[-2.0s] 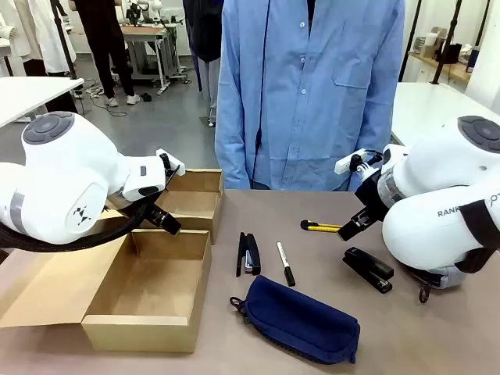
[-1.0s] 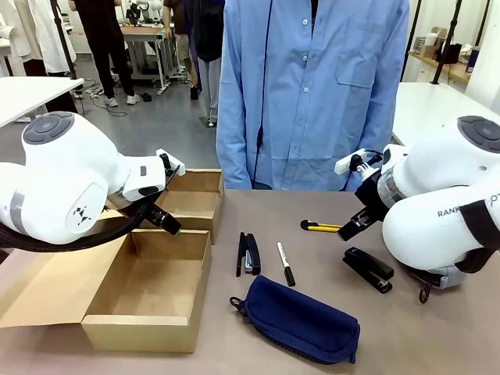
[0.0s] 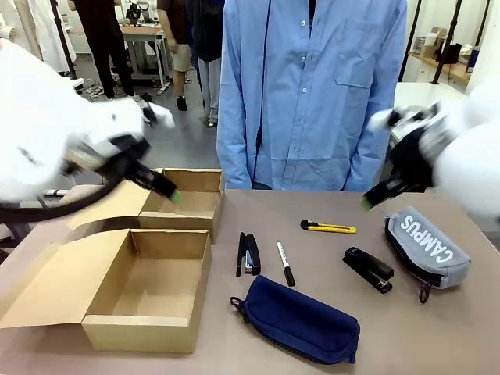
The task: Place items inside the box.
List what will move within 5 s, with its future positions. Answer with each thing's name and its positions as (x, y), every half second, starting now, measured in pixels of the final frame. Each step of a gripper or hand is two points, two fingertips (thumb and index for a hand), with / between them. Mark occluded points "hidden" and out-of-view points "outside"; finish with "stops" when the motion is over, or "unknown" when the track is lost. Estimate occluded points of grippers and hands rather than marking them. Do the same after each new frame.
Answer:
black stapler: (368, 270) (368, 270) (368, 270) (368, 270) (368, 270) (368, 268) (351, 244) (308, 187) (273, 156) (211, 172) (174, 197)
hand on the left: outside outside outside outside outside outside outside (280, 145)/(277, 160) (270, 143)/(269, 158) (217, 167)/(208, 180) (182, 188)/(165, 196)
hand on the right: outside outside outside (343, 196)/(349, 208) (364, 201)/(375, 220) (358, 250)/(382, 270) (343, 239)/(363, 257) (300, 181)/(321, 199) (275, 142)/(282, 162) (298, 161)/(300, 172) (328, 192)/(334, 198)
robot's left gripper: (181, 203)/(154, 189) (63, 151)/(52, 159) outside outside outside stops
robot's right gripper: (390, 195)/(360, 209) outside outside outside outside outside outside outside (479, 216)/(439, 208) (451, 230)/(409, 232) (458, 231)/(416, 232)

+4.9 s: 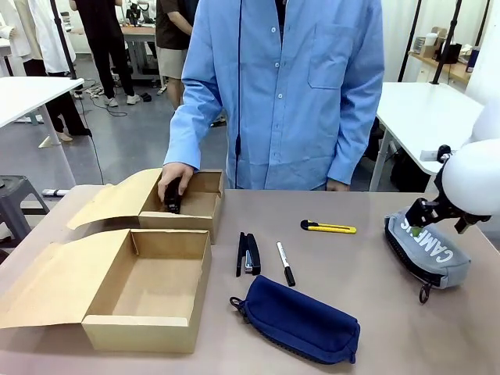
white marker with black cap: (286, 264) (286, 264) (286, 264) (286, 264) (286, 264) (286, 264) (286, 264) (286, 262) (281, 248) (246, 229) (211, 211)
gray CAMPUS pencil case: (427, 249) (427, 249) (425, 250) (425, 249) (425, 248) (429, 245) (445, 239) (497, 215) (484, 216) (413, 215) (342, 214)
hand on the left: (180, 193)/(162, 201) (191, 169)/(174, 179) outside outside outside outside (283, 191)/(282, 204) (298, 235)/(297, 254) (285, 243)/(288, 255) (251, 225)/(249, 236) (216, 207)/(210, 217)
hand on the right: (328, 192)/(334, 198) outside outside outside outside outside outside (349, 198)/(354, 208) (349, 198)/(355, 208) outside outside
robot's right gripper: (457, 232)/(414, 233) (447, 230)/(407, 232) (439, 254)/(402, 255) (430, 259)/(407, 259) (429, 257)/(409, 258) (422, 255)/(419, 255) (436, 247)/(434, 247) outside outside (419, 231)/(416, 230) (391, 222)/(387, 220)

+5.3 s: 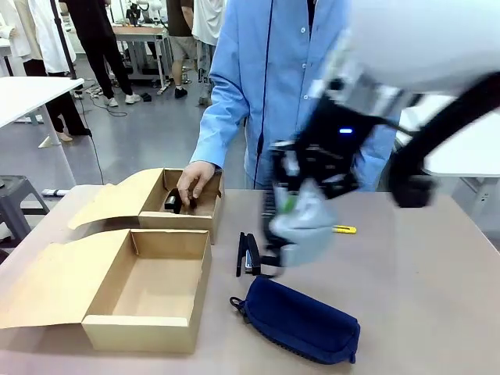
yellow utility knife: (328, 227) (328, 227) (328, 227) (328, 227) (328, 227) (328, 227) (328, 227) (328, 227) (328, 227) (327, 205) hidden
gray CAMPUS pencil case: (299, 213) (248, 214) (205, 221) (161, 257) (144, 274) (150, 277) (154, 281) (155, 281) stops
hand on the left: (195, 196)/(187, 205) (212, 180)/(192, 187) (240, 183)/(228, 187) outside outside outside outside outside outside outside (274, 168)/(272, 177)
hand on the right: outside outside outside outside outside outside outside outside (315, 217)/(319, 232) (318, 201)/(320, 214) (308, 170)/(311, 179)
robot's right gripper: (296, 211)/(293, 210) (241, 214)/(238, 213) (215, 212)/(213, 211) (148, 257)/(146, 256) (145, 269)/(143, 268) (151, 276)/(149, 275) (155, 290)/(152, 289) (171, 291)/(139, 284) (177, 290)/(136, 280) (176, 287)/(134, 277) (174, 270)/(131, 258)

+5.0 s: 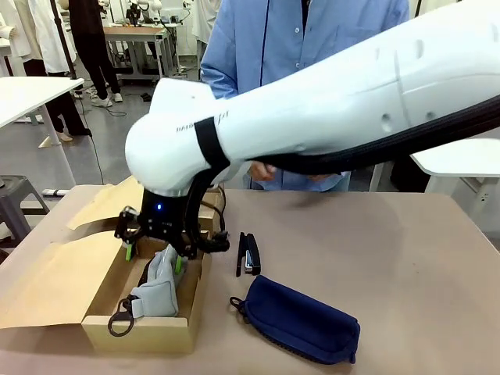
yellow utility knife: hidden (291, 163) (200, 169) (199, 184) (199, 199) (198, 205) stops
hand on the left: (274, 168)/(272, 177) (281, 157)/(288, 171) (204, 154)/(193, 165) (205, 173)/(193, 184) (205, 193)/(192, 204) (225, 177)/(216, 185) outside outside outside (255, 185)/(249, 190) (270, 208)/(259, 221)
hand on the right: (308, 170)/(311, 179) (298, 162)/(294, 173) (323, 187)/(328, 195) outside outside outside (322, 196)/(327, 205) outside outside outside outside
robot's right gripper: (174, 270)/(131, 258) (176, 268)/(130, 258) (252, 228)/(196, 218) (419, 214)/(387, 170) outside outside outside outside outside (456, 229)/(438, 196) (395, 232)/(358, 219)

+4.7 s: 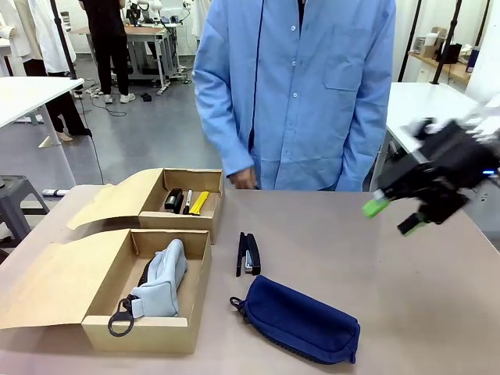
navy blue pencil case: (301, 320) (301, 320) (301, 320) (303, 320) (306, 228) (220, 154) (192, 162) (191, 179) (195, 187) (199, 196) (200, 197)
hand on the left: (255, 185)/(249, 190) (280, 223)/(266, 243) (294, 258)/(282, 292) (293, 287)/(297, 336) (286, 214)/(296, 253) (215, 161)/(210, 186) (201, 170)/(186, 173) (204, 182)/(187, 179) (207, 186)/(193, 191) (209, 191)/(198, 203) (213, 200)/(197, 212)
robot's right gripper: (401, 232)/(367, 214) (425, 228)/(386, 210) outside outside outside (422, 253)/(376, 230) (304, 241)/(261, 228) (289, 238)/(247, 227) (278, 242)/(237, 240) (262, 252)/(226, 250) (265, 258)/(230, 256)

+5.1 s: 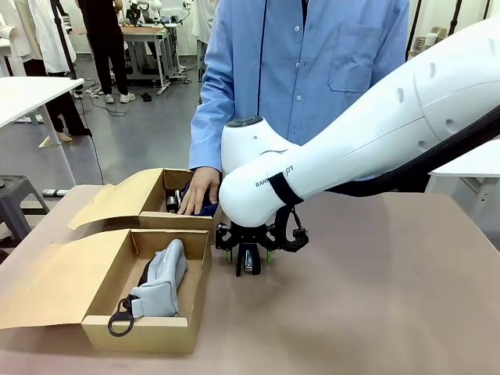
black and silver stapler: (248, 255) (247, 255) (255, 248) (266, 245) (284, 248) (300, 247) (330, 243) (406, 256) (393, 259) (381, 250) (370, 242)
cardboard box with hinged lid: (166, 203) (166, 203) (166, 203) (166, 203) (166, 203) (166, 203) (166, 200) (169, 191) (181, 195) (181, 199) (181, 202)
hand on the left: (213, 202)/(197, 213) (217, 148)/(216, 157) outside outside outside outside (150, 148)/(153, 160) (155, 124)/(155, 141) (193, 129)/(184, 141) (205, 143)/(199, 155) (218, 157)/(213, 168)
hand on the right: outside outside outside outside outside (243, 172)/(242, 185) (135, 174)/(122, 199) (136, 161)/(122, 193) (180, 164)/(163, 187) (194, 182)/(186, 198) (207, 200)/(209, 209)
robot's right gripper: (263, 262)/(235, 261) (250, 260)/(243, 259) (255, 258)/(239, 257) (287, 250)/(267, 249) (327, 272)/(303, 269) (287, 250)/(267, 246) (345, 253)/(327, 249) (408, 266)/(397, 261) (396, 271)/(385, 265) (369, 258)/(357, 252) (342, 245)/(326, 236)

